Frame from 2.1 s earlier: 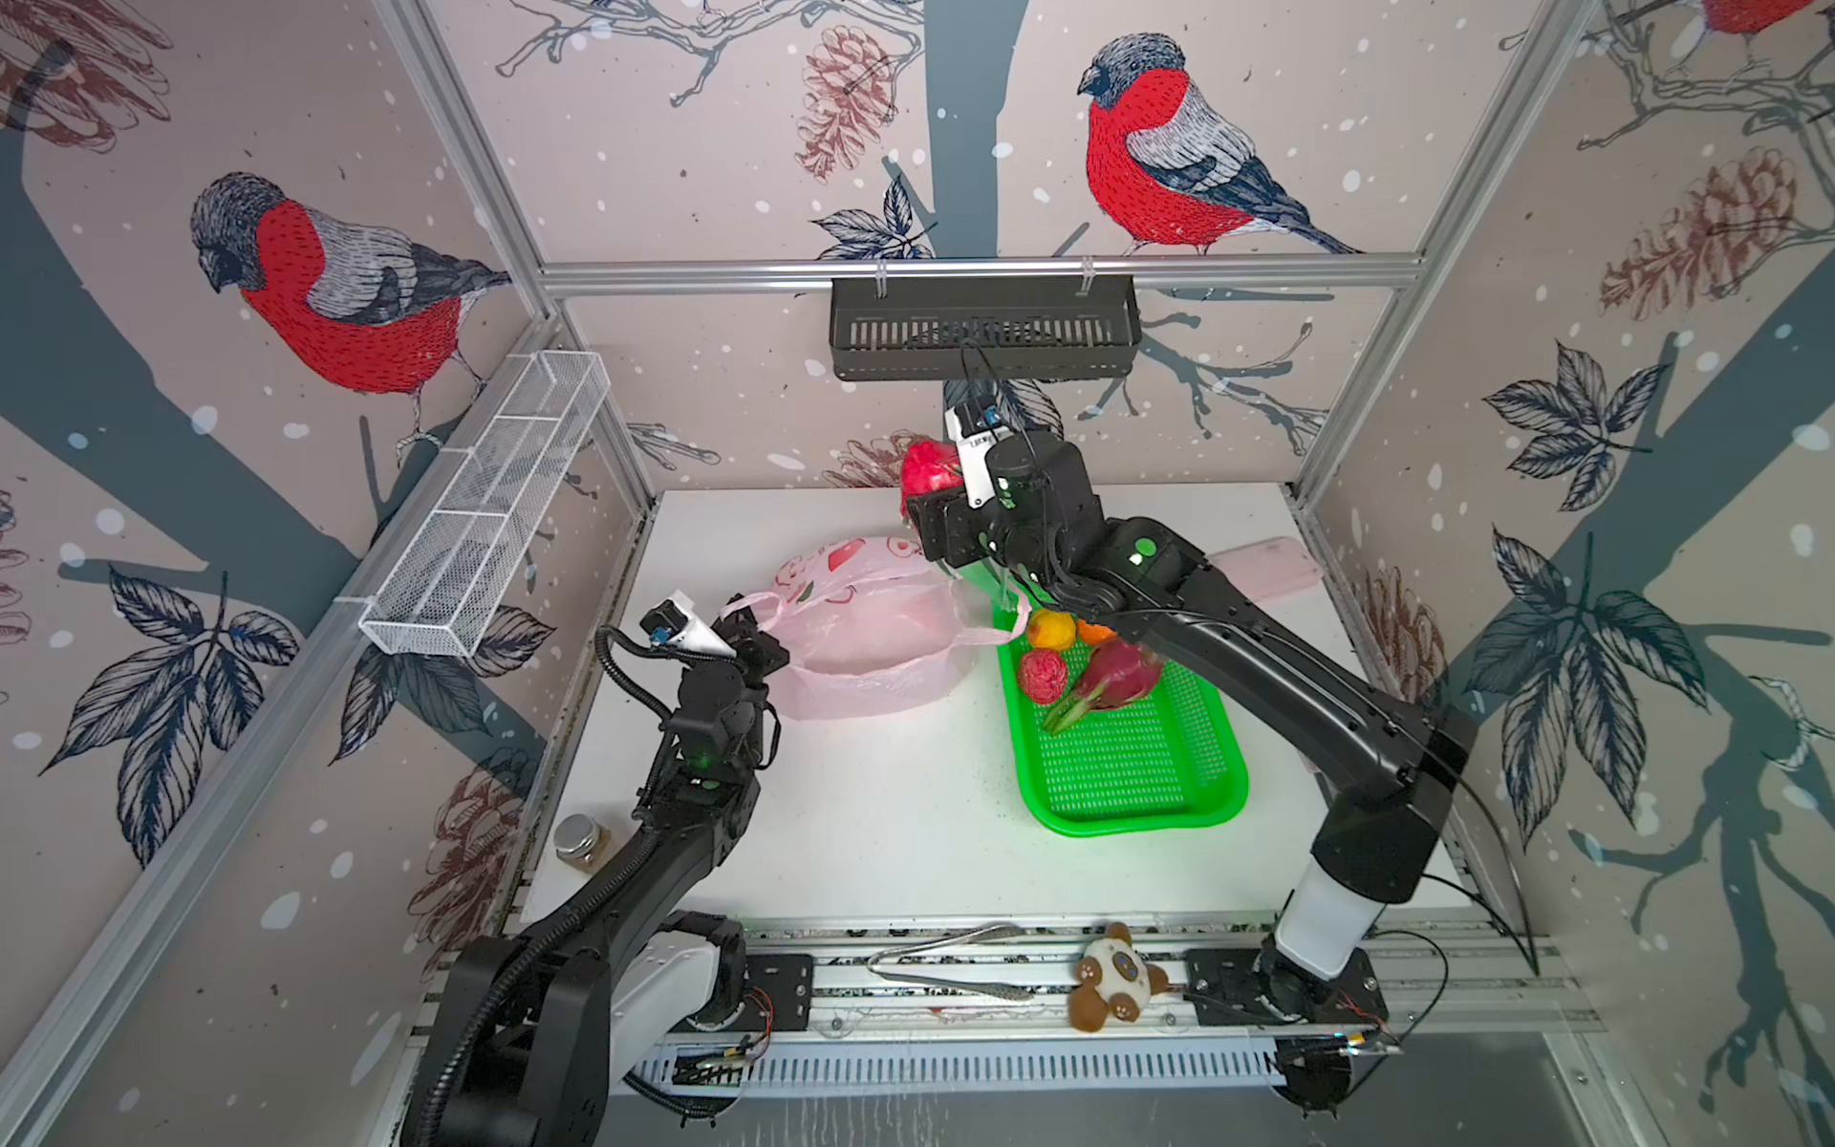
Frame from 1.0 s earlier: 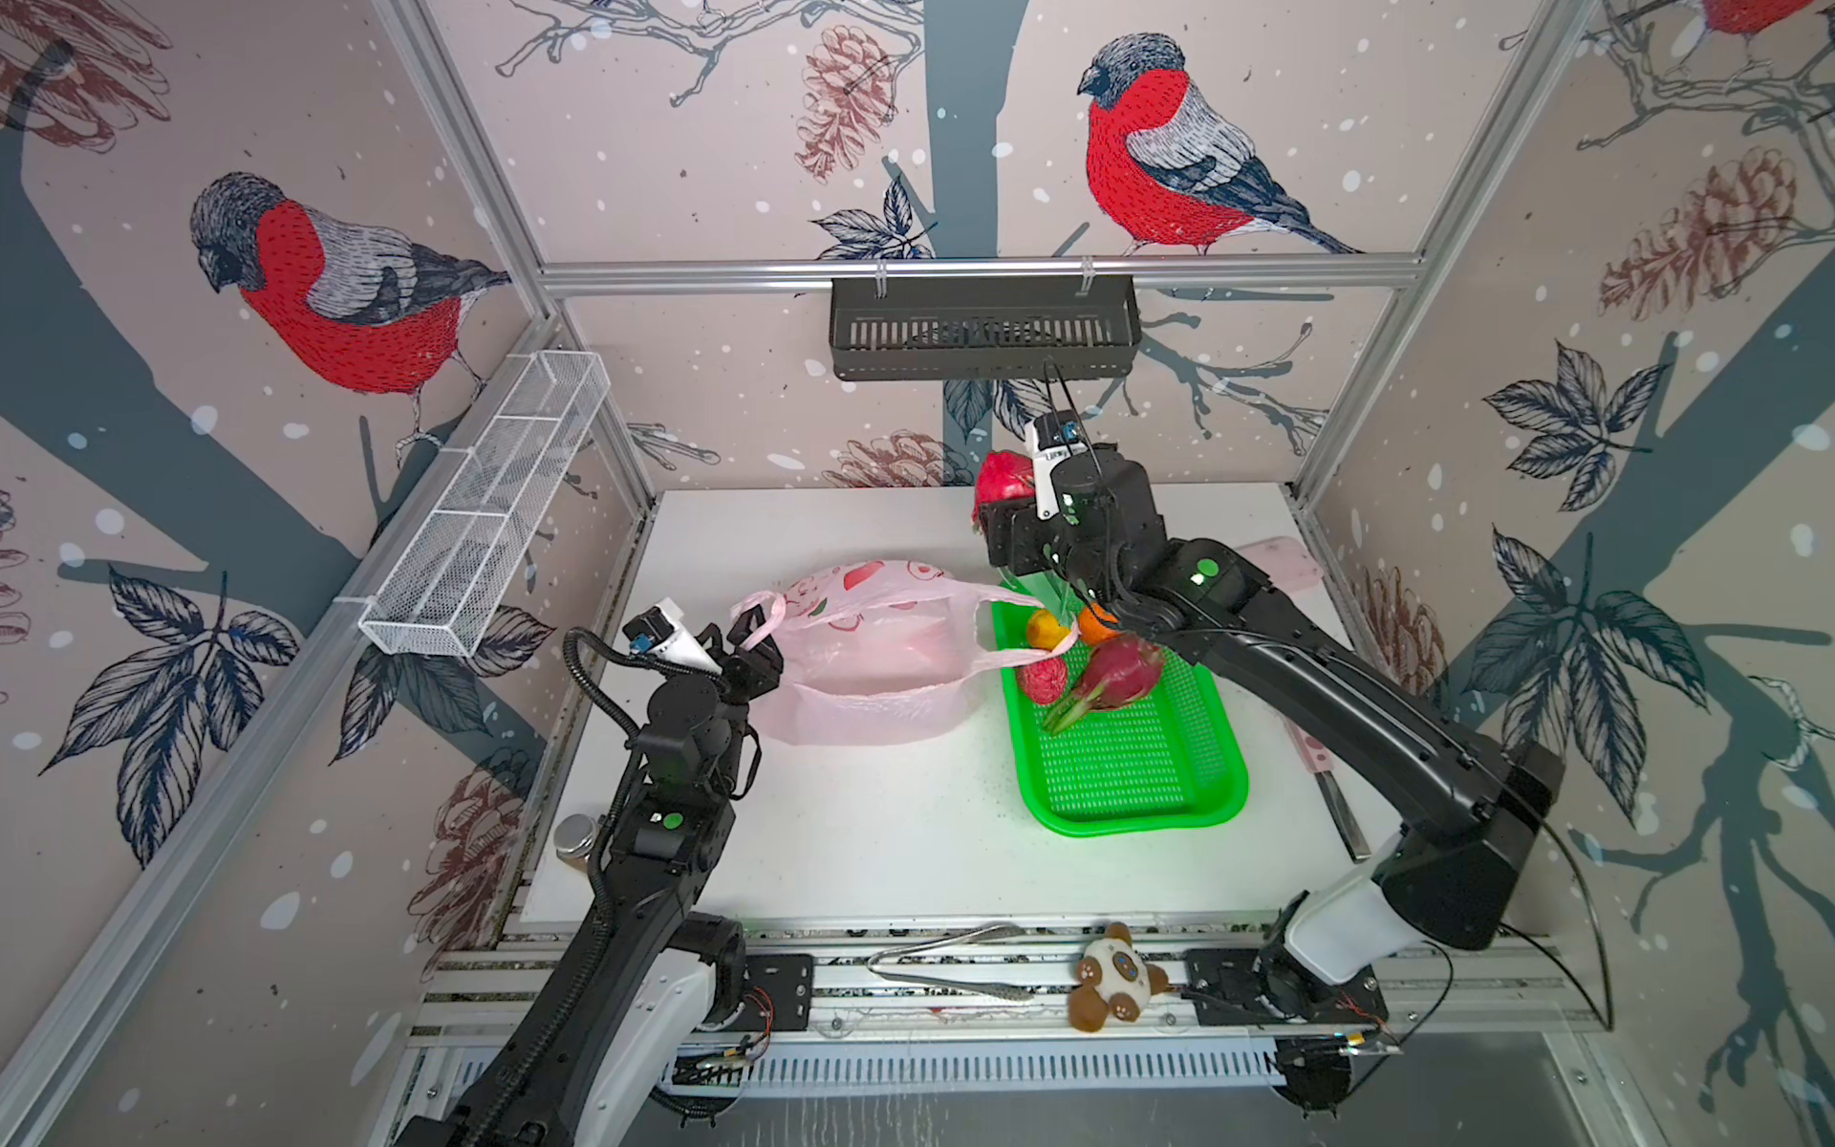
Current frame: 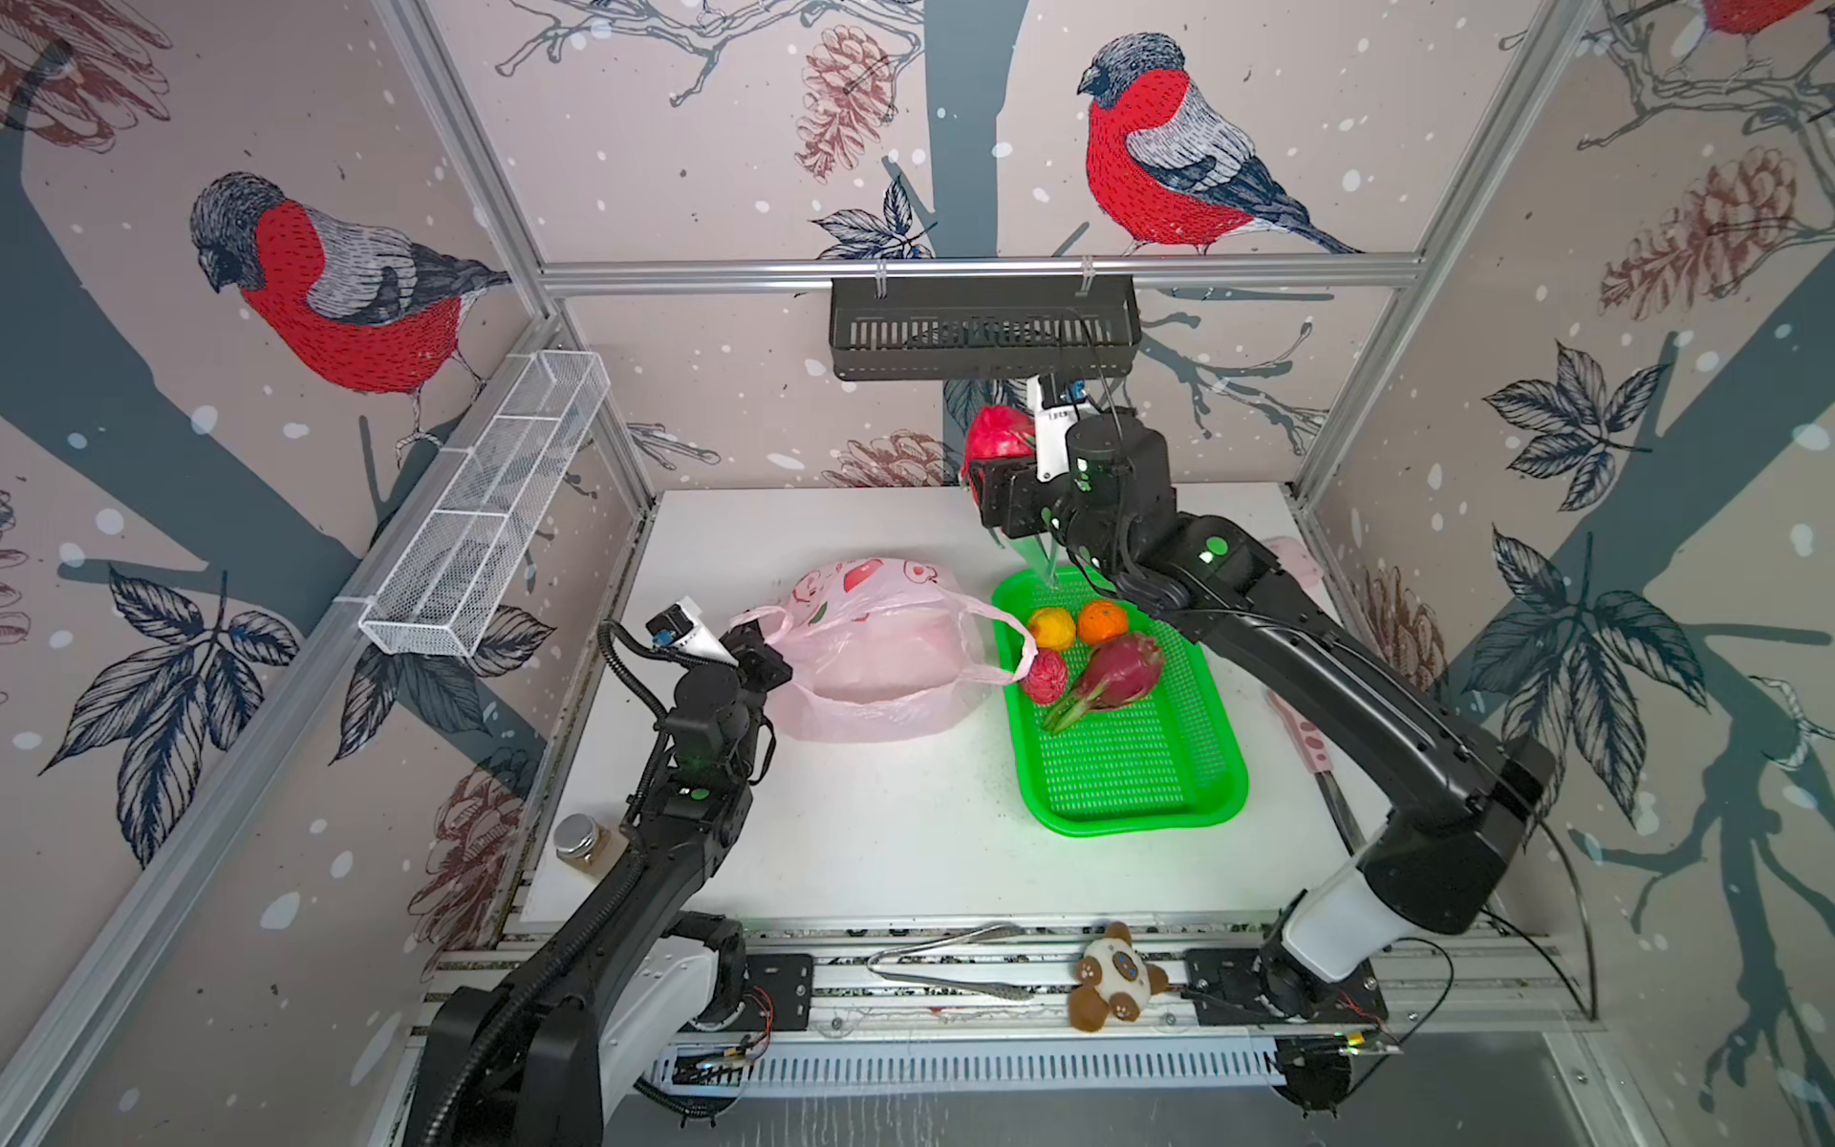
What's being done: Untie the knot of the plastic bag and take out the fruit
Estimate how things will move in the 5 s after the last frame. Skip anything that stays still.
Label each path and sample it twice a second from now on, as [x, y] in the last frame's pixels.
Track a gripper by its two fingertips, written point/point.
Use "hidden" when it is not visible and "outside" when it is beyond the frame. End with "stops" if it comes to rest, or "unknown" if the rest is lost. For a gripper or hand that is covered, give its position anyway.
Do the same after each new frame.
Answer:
red dragon fruit with green tips: [1006, 465] [1075, 548] [1114, 602] [1153, 657] [1155, 686] [1158, 715] [1152, 724] [1141, 724] [1129, 720] stops
left gripper: [754, 622]/[768, 637] [763, 568]/[777, 582] [774, 581]/[787, 595] [786, 594]/[797, 608] [797, 613]/[807, 628] [808, 632]/[817, 648] [815, 639]/[824, 657] stops
right gripper: [975, 467]/[1026, 450] [1047, 553]/[1098, 533] [1087, 605]/[1135, 588] [1127, 657]/[1173, 642] [1124, 682]/[1170, 678] [1122, 707]/[1168, 713] [1114, 712]/[1160, 724] [1101, 707]/[1147, 725] [1087, 702]/[1134, 725] [1077, 698]/[1130, 718] [1071, 694]/[1130, 699]

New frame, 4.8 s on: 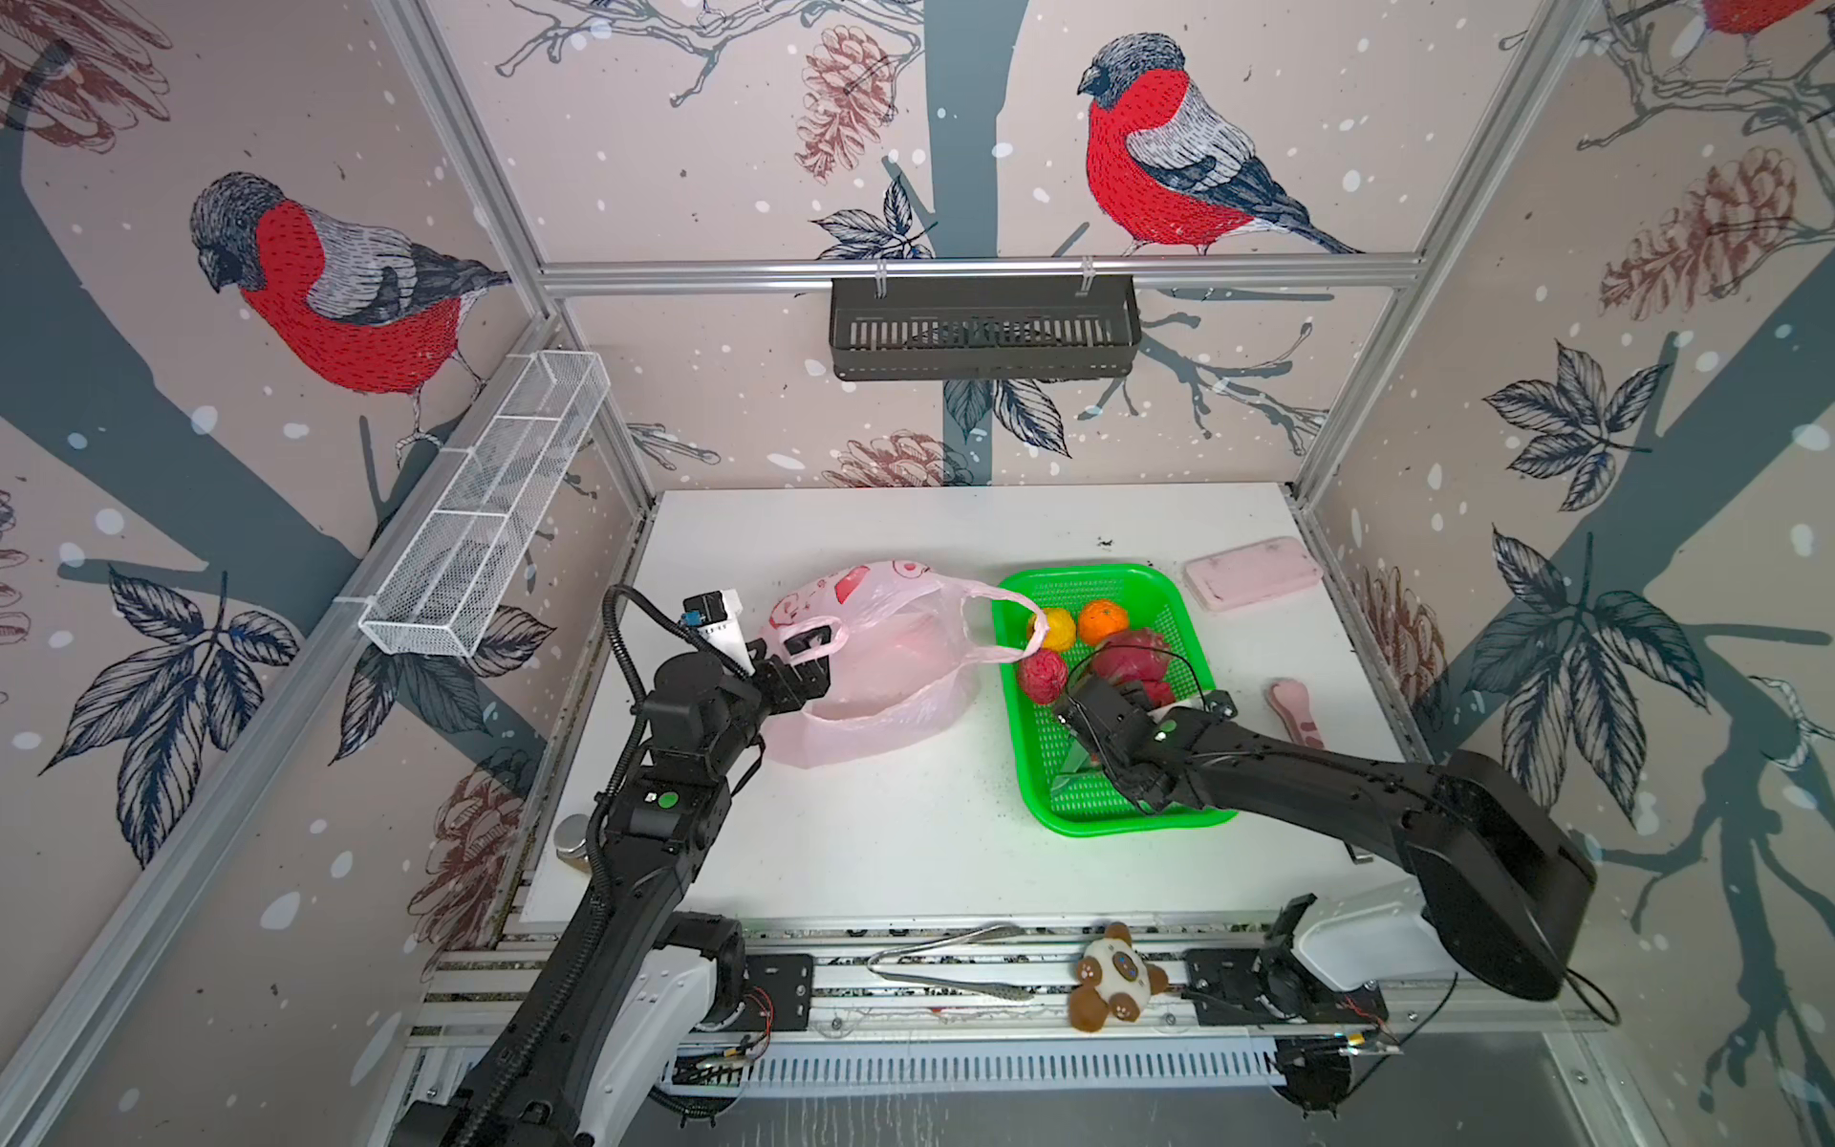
left gripper: [820, 645]/[829, 662] [817, 640]/[826, 658] [815, 634]/[823, 654] [816, 634]/[825, 652] [822, 634]/[829, 651] [826, 634]/[832, 652] [829, 645]/[834, 663] [828, 644]/[833, 666] [822, 625]/[818, 681] [771, 584]/[783, 656] [739, 607]/[767, 669]
right gripper: [1072, 694]/[1130, 703] [1068, 695]/[1130, 692] [1064, 697]/[1130, 681] [1054, 691]/[1122, 658] [1020, 664]/[1060, 621] [908, 651]/[905, 591] [817, 651]/[808, 593] [812, 643]/[800, 586] [830, 613]/[813, 553] [979, 607]/[969, 540] [1140, 674]/[1153, 613]

